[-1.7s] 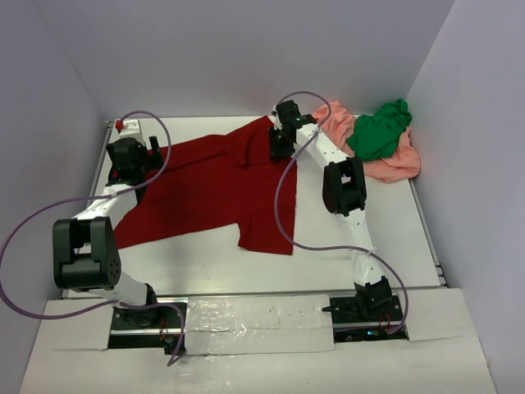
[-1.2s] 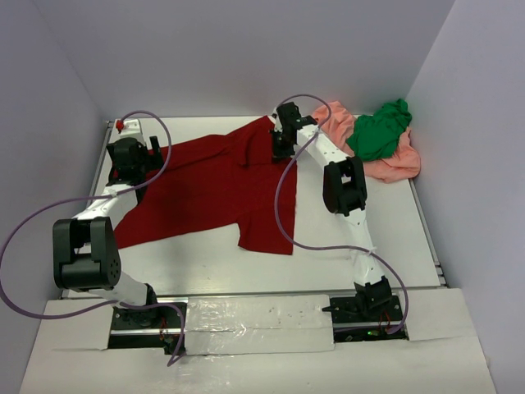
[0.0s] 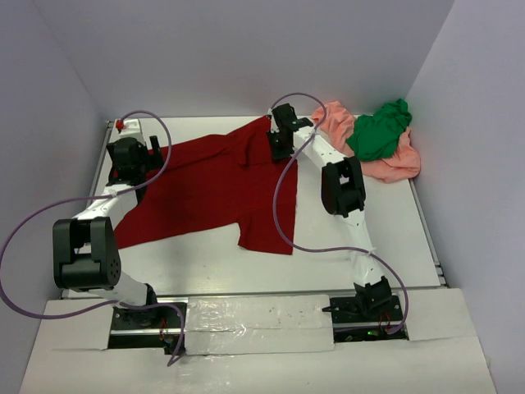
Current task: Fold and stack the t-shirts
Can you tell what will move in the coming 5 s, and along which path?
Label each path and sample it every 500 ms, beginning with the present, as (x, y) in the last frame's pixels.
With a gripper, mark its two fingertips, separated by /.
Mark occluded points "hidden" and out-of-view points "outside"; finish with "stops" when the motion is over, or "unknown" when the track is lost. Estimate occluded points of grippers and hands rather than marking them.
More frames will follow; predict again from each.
robot's left gripper: (128, 160)/(156, 155) (129, 161)/(156, 155) (142, 163)/(169, 159) (150, 166)/(177, 164) (150, 166)/(177, 164) (150, 166)/(177, 164) (120, 164)/(150, 162) (92, 228)/(118, 219) (101, 241)/(122, 231) (104, 252)/(121, 242) (109, 250)/(125, 241)
robot's right gripper: (272, 161)/(274, 160) (273, 161)/(273, 161) (277, 158)/(277, 158) (281, 145)/(281, 145) (287, 145)/(287, 145) (284, 156)/(300, 150) (281, 161)/(297, 155) (288, 176)/(304, 169) (289, 167)/(306, 161) (289, 158)/(306, 152) (290, 158)/(307, 152)

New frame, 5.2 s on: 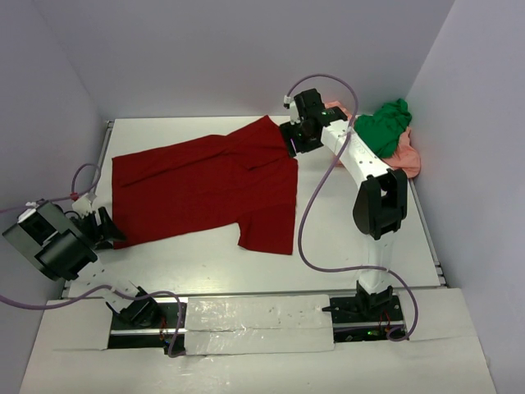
dark red t-shirt: (214, 186) (214, 186) (214, 186) (213, 188) (211, 189) (209, 190) (209, 190) (208, 190) (205, 190) (198, 182) (196, 174)
robot's left gripper: (115, 248)/(129, 240) (118, 247)/(126, 243) (119, 248)/(119, 248) (117, 251)/(117, 251) (114, 255)/(114, 255) (113, 256)/(113, 256) (112, 257)/(112, 257) (112, 258)/(112, 258) (105, 250)/(105, 250) (95, 228)/(95, 228) (102, 204)/(102, 204)
robot's right gripper: (290, 156)/(307, 150) (290, 157)/(307, 151) (291, 161)/(308, 154) (301, 215)/(315, 206) (297, 247)/(306, 230) (286, 250)/(292, 231) (282, 259)/(288, 242) (288, 252)/(288, 252) (288, 237)/(288, 237) (277, 182)/(277, 182) (260, 157)/(260, 157)

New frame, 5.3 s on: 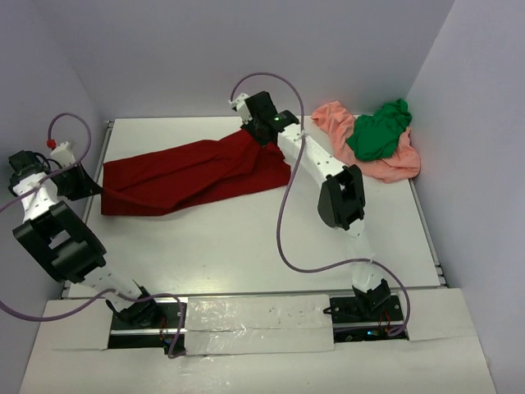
robot's left gripper: (104, 191)/(104, 191) (107, 187)/(107, 187) (95, 191)/(117, 182) (96, 183)/(120, 177) (116, 189)/(137, 183) (101, 186)/(125, 179) (110, 194)/(132, 187) (119, 194)/(126, 192) (111, 186)/(112, 186) (106, 179)/(108, 178) (118, 170)/(118, 170)
robot's right gripper: (263, 137)/(263, 137) (280, 129)/(280, 129) (273, 142)/(290, 127) (262, 162)/(280, 146) (255, 171)/(271, 157) (263, 175)/(280, 161) (267, 159)/(286, 146) (270, 160)/(289, 148) (271, 162)/(290, 150) (271, 169)/(290, 157) (273, 173)/(291, 162)

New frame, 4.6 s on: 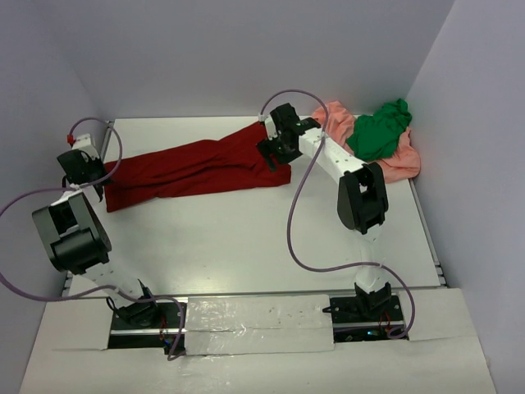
robot's left gripper: (105, 174)/(107, 174) (120, 175)/(120, 175) (128, 190)/(128, 190) (121, 181)/(121, 181) (117, 166)/(117, 166) (117, 156)/(117, 156) (116, 141)/(130, 138) (170, 161)/(184, 163) (188, 149)/(203, 156) (177, 137)/(188, 153) (178, 165)/(186, 181)

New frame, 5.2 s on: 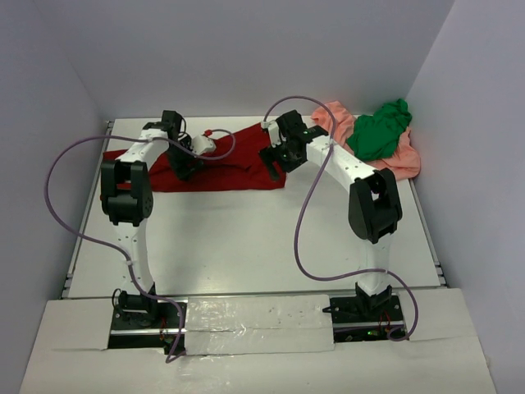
robot's left gripper: (180, 164)/(188, 180) (182, 152)/(191, 168) (187, 158)/(189, 160) (189, 163)/(189, 163) (192, 150)/(192, 150) (186, 140)/(199, 160) (169, 134)/(189, 149) (154, 122)/(179, 133) (147, 124)/(173, 133) (145, 128)/(172, 137) (145, 133)/(172, 140)
robot's right gripper: (271, 179)/(290, 167) (271, 180)/(290, 168) (272, 180)/(290, 168) (272, 180)/(291, 167) (272, 180)/(290, 168) (272, 180)/(291, 167) (244, 167)/(261, 154) (240, 171)/(257, 157) (238, 169)/(252, 159) (241, 167)/(242, 166) (237, 147)/(237, 147)

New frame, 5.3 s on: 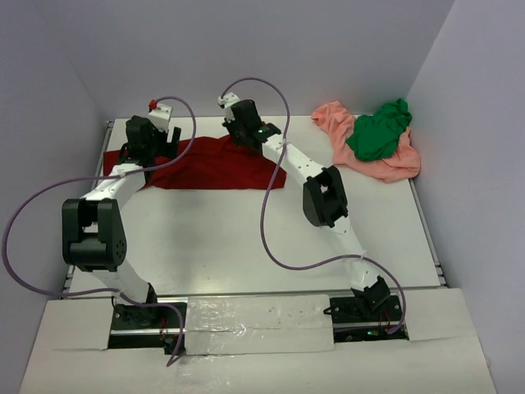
dark red t-shirt: (199, 163) (199, 162) (199, 163) (199, 163) (199, 163) (199, 163) (199, 163) (197, 163) (191, 165) (187, 166) (186, 167)
robot's left gripper: (146, 137)/(173, 143) (146, 136)/(174, 142) (153, 141)/(179, 148) (166, 151)/(191, 157) (160, 152)/(186, 154) (122, 163)/(150, 162) (122, 184)/(122, 184) (121, 184)/(121, 184) (104, 192)/(104, 192) stops
robot's right gripper: (235, 136)/(235, 136) (220, 134)/(240, 121) (238, 143)/(238, 143) (247, 139)/(247, 139) (263, 158)/(263, 158) (266, 169)/(266, 169) (266, 165)/(266, 165) (266, 162)/(266, 162) (261, 164)/(261, 164) (240, 178)/(240, 178) (242, 150)/(242, 150)

